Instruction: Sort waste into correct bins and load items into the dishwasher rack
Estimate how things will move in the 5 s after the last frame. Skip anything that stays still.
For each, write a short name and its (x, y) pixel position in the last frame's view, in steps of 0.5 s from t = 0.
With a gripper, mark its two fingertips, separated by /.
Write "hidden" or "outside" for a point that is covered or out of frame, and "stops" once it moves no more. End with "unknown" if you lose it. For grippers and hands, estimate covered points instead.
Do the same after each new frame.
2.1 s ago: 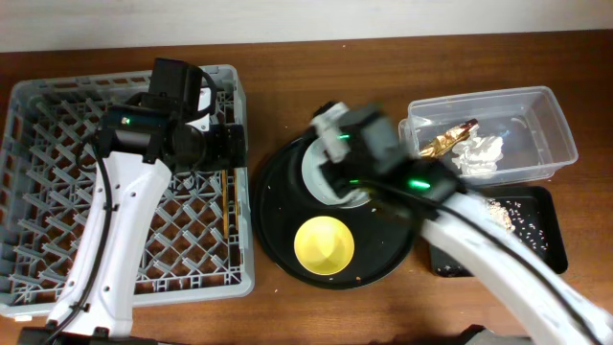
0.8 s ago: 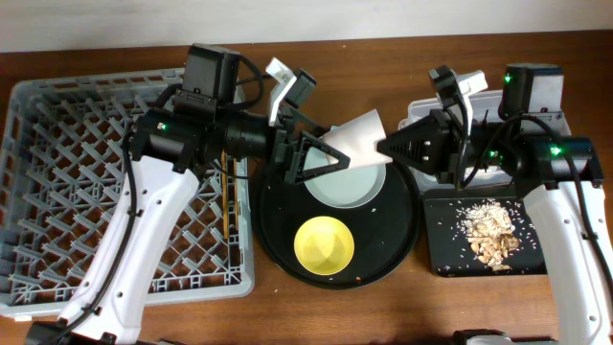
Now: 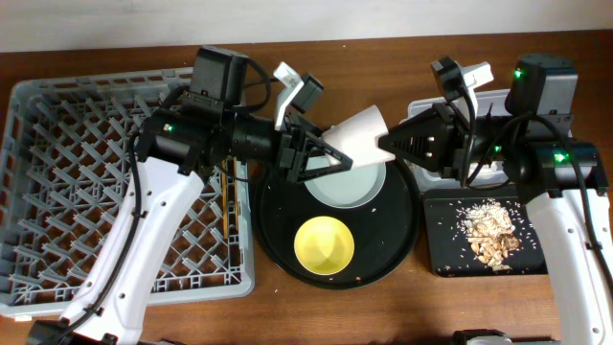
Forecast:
pink cup: (357, 138) (346, 133) (317, 125) (275, 115) (233, 104) (216, 108) (214, 118) stops
light blue cup: hidden hidden hidden hidden (349, 144) (349, 144) (349, 144) hidden (349, 144) (361, 157) (373, 171)
robot's left gripper: (342, 149)/(350, 164) (323, 143)/(331, 154) (325, 145)/(331, 156) (323, 141)/(329, 152) (205, 117)/(232, 114) (195, 112)/(221, 107) (186, 115)/(223, 108) (143, 140)/(200, 124) (145, 160)/(202, 145) stops
robot's right gripper: (381, 143)/(380, 140) (388, 133)/(388, 128) (369, 140)/(369, 140) (366, 155)/(367, 154) (411, 160)/(413, 160) (412, 172)/(414, 172) (402, 166)/(425, 161) (331, 154)/(363, 143) (323, 146)/(349, 140) (365, 150)/(370, 148) (380, 147)/(380, 147)

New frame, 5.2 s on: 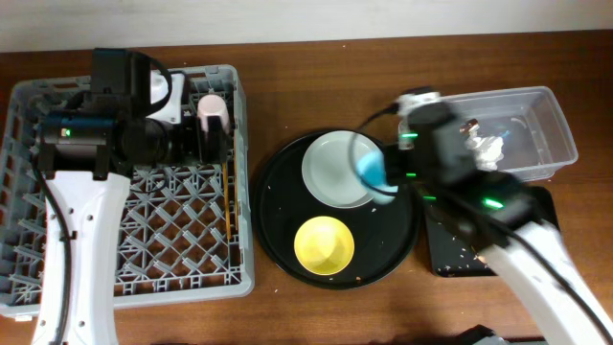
light blue cup: (377, 176) (371, 205) (367, 222) hidden (372, 213) (376, 212) hidden hidden hidden (364, 159) (347, 149)
robot's left gripper: (177, 149)/(230, 143) (226, 138)/(266, 150) (189, 142)/(240, 143) (186, 143)/(237, 143) (186, 143)/(237, 144) (186, 146)/(237, 147) (186, 146)/(237, 147) (186, 146)/(237, 147) (261, 131)/(284, 154) (294, 125)/(287, 164) (317, 136)/(306, 180)
robot's right gripper: (399, 139)/(399, 139) (408, 187)/(432, 184) (364, 222)/(395, 214) (334, 226)/(362, 213) (352, 216)/(370, 206) (356, 212)/(371, 205) (375, 211)/(382, 207) (389, 205)/(389, 205) (436, 143)/(437, 143) (373, 135)/(373, 135) (348, 144)/(348, 143)

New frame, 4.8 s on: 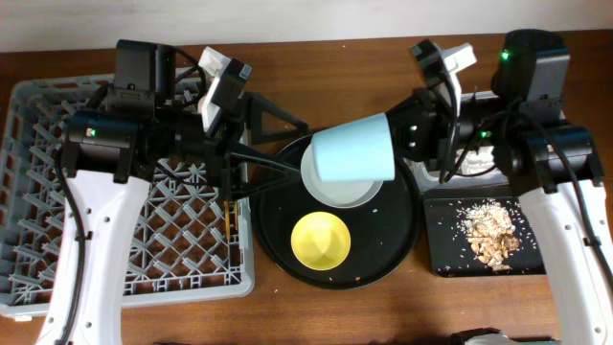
light blue cup: (353, 149) (338, 150) (330, 151) (315, 147) (246, 124) hidden hidden (215, 164) stops
robot's left gripper: (307, 130)/(297, 172) (330, 146)/(317, 191) (326, 147)/(323, 179) (320, 146)/(323, 168) (217, 135)/(244, 139) (205, 154)/(230, 153) (200, 157)/(225, 155) (192, 160)/(229, 158) (276, 178)/(314, 187) (348, 231)/(366, 244) (336, 247)/(357, 258)
robot's right gripper: (358, 136)/(358, 136) (342, 138)/(342, 138) (337, 135)/(337, 135) (333, 142)/(339, 115) (401, 142)/(434, 142) (411, 150)/(449, 151) (413, 153)/(450, 154) (413, 156)/(458, 157) (447, 156)/(500, 163) (454, 155)/(507, 165) (454, 155)/(507, 165)

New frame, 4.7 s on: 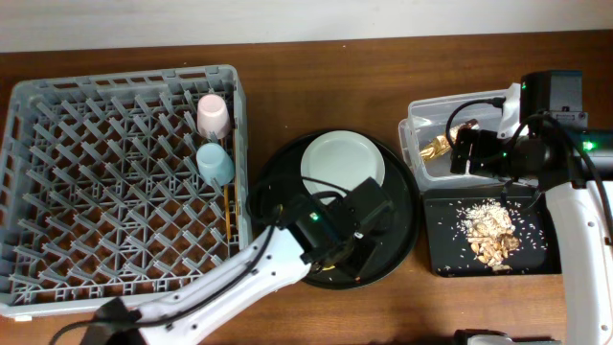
yellow bowl: (321, 241) (321, 241) (319, 240) (315, 237) (303, 226) (248, 199) (231, 205) (222, 202) (223, 200) (218, 202) (214, 199)
robot's left gripper: (338, 244)/(357, 256) (334, 253)/(351, 262) (337, 260)/(342, 263) (338, 258)/(344, 261) (335, 238)/(335, 238) (266, 205)/(266, 205) (230, 201)/(230, 201) (218, 193)/(218, 193) (221, 192)/(221, 192) (217, 195)/(217, 193) (176, 209)/(176, 195)

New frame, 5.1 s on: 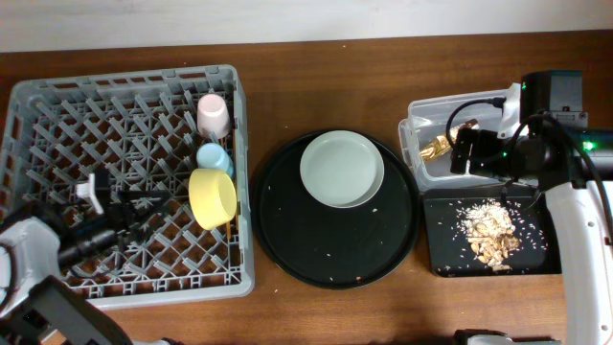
yellow bowl: (213, 198) (213, 198) (211, 200) (195, 205) (198, 207) (198, 207) (191, 203) stops
pale grey plate: (343, 170) (343, 170) (343, 170) (343, 170) (343, 170) (343, 170) (343, 170) (343, 170) (343, 170) (337, 158) (306, 98)
robot's left gripper: (168, 208)/(168, 194) (206, 187)/(206, 187) (219, 201)/(219, 201) (176, 180)/(181, 179) (171, 200)/(200, 192) (206, 199)/(233, 193) (222, 161)/(253, 160) (333, 168)/(362, 179) (375, 183)/(397, 196) (378, 186)/(378, 186) (344, 110)/(344, 110)

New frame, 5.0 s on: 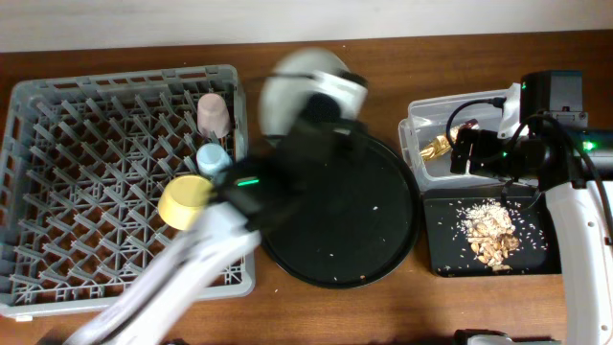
pale grey plate: (306, 98) (187, 88) (167, 104) (170, 121) (178, 132) stops
robot's left gripper: (344, 110)/(344, 110) (186, 86)/(186, 86) (155, 95)/(155, 95) (149, 86)/(150, 83) (137, 76)/(139, 64) (162, 140)/(204, 130) (162, 140)/(216, 135) stops
robot's right gripper: (454, 155)/(507, 165) (454, 155)/(507, 165) (454, 155)/(507, 165) (454, 155)/(507, 165) (454, 155)/(507, 165) (454, 155)/(507, 165) (455, 155)/(508, 165) (487, 196)/(556, 189) (458, 201)/(516, 192) (437, 201)/(485, 200) (431, 209)/(480, 207)

